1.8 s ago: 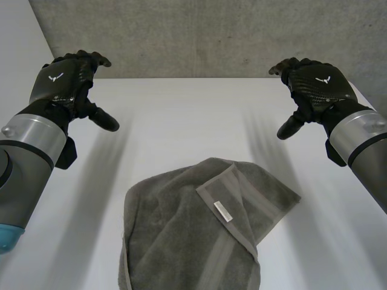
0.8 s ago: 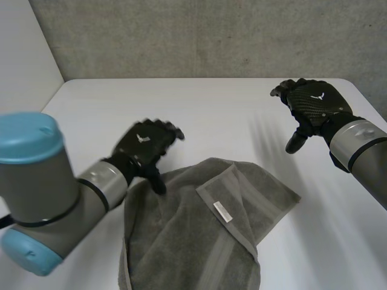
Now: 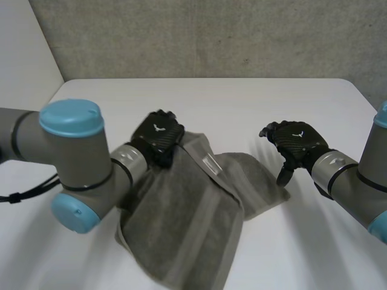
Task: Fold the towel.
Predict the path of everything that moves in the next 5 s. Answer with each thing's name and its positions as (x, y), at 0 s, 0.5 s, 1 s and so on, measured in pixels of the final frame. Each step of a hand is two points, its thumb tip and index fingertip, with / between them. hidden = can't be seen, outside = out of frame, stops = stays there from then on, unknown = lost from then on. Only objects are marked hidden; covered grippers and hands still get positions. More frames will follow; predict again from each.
gray towel: (195, 208) (171, 207) (158, 206) (152, 206) (151, 205) (151, 205) (166, 187) (189, 93) (195, 114) (195, 164) (195, 164)
left robot hand: (169, 163)/(178, 145) (127, 164)/(138, 147) (125, 171)/(142, 149) (148, 183)/(174, 151) (167, 170)/(178, 158) (152, 169)/(161, 157) (131, 154)/(139, 142) (89, 70)/(98, 57) (90, 100)/(105, 72) (108, 150)/(125, 111) (120, 151)/(133, 123)
right robot hand: (281, 184)/(261, 135) (269, 190)/(248, 142) (263, 195)/(241, 146) (261, 198)/(239, 149) (242, 193)/(221, 146) (232, 176)/(218, 149) (248, 150)/(236, 133) (291, 78)/(280, 59) (304, 130)/(288, 92) (300, 189)/(280, 137) (284, 204)/(262, 150)

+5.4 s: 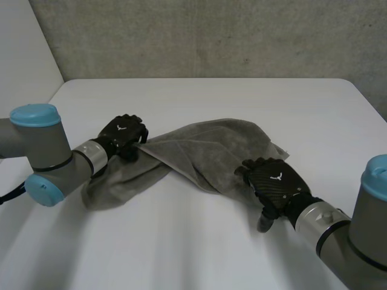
gray towel: (195, 164) (196, 164) (198, 165) (201, 166) (202, 166) (202, 166) (203, 166) (206, 166) (201, 138) (204, 107) (218, 122)
left robot hand: (135, 157)/(143, 143) (122, 159)/(130, 146) (127, 155)/(135, 143) (133, 151)/(140, 140) (132, 151)/(138, 140) (130, 151)/(137, 140) (128, 158)/(134, 147) (127, 164)/(131, 154) (112, 123)/(118, 112) (102, 87)/(107, 76) (104, 115)/(110, 106)
right robot hand: (262, 229)/(237, 173) (272, 178)/(261, 158) (271, 193)/(253, 157) (270, 207)/(245, 155) (268, 194)/(249, 157) (267, 182)/(253, 159) (284, 175)/(273, 163) (306, 179)/(296, 170) (313, 120)/(304, 110) (316, 82)/(309, 71) (333, 114)/(325, 101)

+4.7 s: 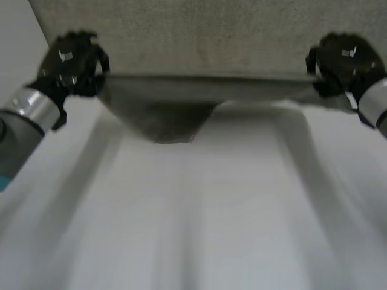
gray towel: (209, 98) (225, 138) (211, 134) (209, 81) (217, 116) (212, 88) (208, 60) (207, 60) (211, 100) (214, 135) (213, 150)
left robot hand: (102, 83)/(106, 72) (106, 137)/(112, 128) (88, 92)/(94, 83) (80, 31)/(85, 21) (92, 98)/(98, 89) (86, 63)/(92, 55) (79, 28)/(86, 21) (77, 23)/(83, 15) (80, 61)/(87, 52) (85, 93)/(92, 84) (99, 105)/(106, 95)
right robot hand: (318, 86)/(311, 72) (343, 132)/(335, 120) (334, 100)/(328, 90) (343, 27)/(335, 22) (331, 110)/(326, 100) (339, 70)/(333, 61) (347, 30)/(340, 23) (356, 23)/(349, 16) (365, 64)/(359, 55) (367, 99)/(361, 88) (341, 106)/(334, 94)

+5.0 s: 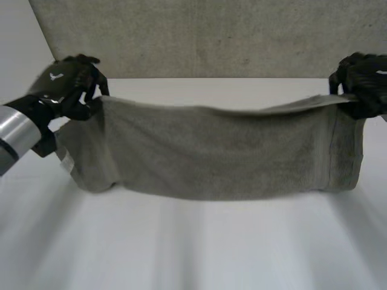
gray towel: (213, 150) (210, 169) (203, 42) (214, 106) (219, 148) (215, 157) (216, 159) (214, 160) (212, 162) (212, 162) (214, 160)
left robot hand: (99, 105)/(106, 95) (107, 127)/(113, 118) (80, 3)/(86, 0) (87, 79)/(93, 75) (99, 126)/(106, 120) (121, 127)/(128, 120) (124, 125)/(130, 118) (129, 130)/(136, 122) (124, 148)/(142, 114) (110, 171)/(132, 139) (107, 172)/(119, 153)
right robot hand: (341, 106)/(334, 94) (318, 132)/(309, 122) (330, 27)/(325, 10) (351, 88)/(343, 74) (354, 129)/(345, 117) (327, 139)/(320, 130) (326, 136)/(319, 127) (321, 144)/(315, 135) (327, 152)/(311, 112) (322, 187)/(305, 155) (332, 186)/(319, 165)

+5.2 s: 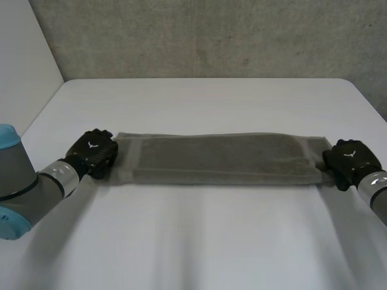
gray towel: (216, 159) (227, 162) (236, 164) (236, 164) (236, 164) (236, 165) (236, 170) (234, 171) (232, 173) (230, 174) (252, 179)
left robot hand: (107, 170)/(114, 157) (109, 175)/(116, 164) (112, 181)/(119, 170) (117, 191)/(130, 171) (117, 193)/(132, 169) (117, 182)/(124, 171) (109, 179)/(116, 168) (104, 178)/(111, 167) (99, 177)/(107, 166) (95, 176)/(102, 165) (93, 178)/(108, 147)
right robot hand: (337, 182)/(327, 164) (350, 180)/(339, 162) (358, 181)/(346, 162) (352, 191)/(339, 165) (354, 187)/(342, 164) (362, 182)/(349, 157) (376, 186)/(358, 142) (371, 191)/(354, 149) (361, 197)/(346, 163) (351, 202)/(338, 176) (371, 175)/(365, 153)

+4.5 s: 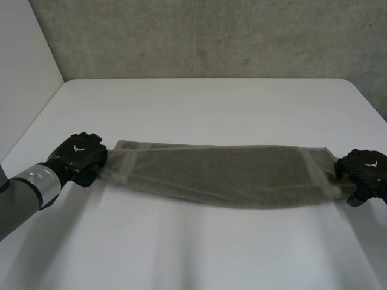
gray towel: (230, 174) (252, 179) (262, 183) (227, 186) (226, 186) (222, 186) (219, 186) (218, 185) (219, 183) (220, 181) (220, 185)
left robot hand: (95, 176)/(102, 165) (93, 178)/(108, 147) (96, 176)/(115, 128) (114, 158)/(129, 105) (190, 176)/(212, 123) (174, 175)/(191, 132) (159, 174)/(169, 141) (160, 169)/(168, 142) (171, 161)/(180, 138) (182, 153)/(192, 134) (163, 190)/(174, 172)
right robot hand: (351, 202)/(338, 176) (371, 175)/(365, 153) (351, 160)/(348, 139) (170, 198)/(152, 165) (282, 198)/(259, 147) (282, 207)/(259, 161) (282, 216)/(259, 175) (283, 217)/(262, 180) (285, 213)/(267, 181) (288, 209)/(271, 182) (289, 211)/(273, 186)

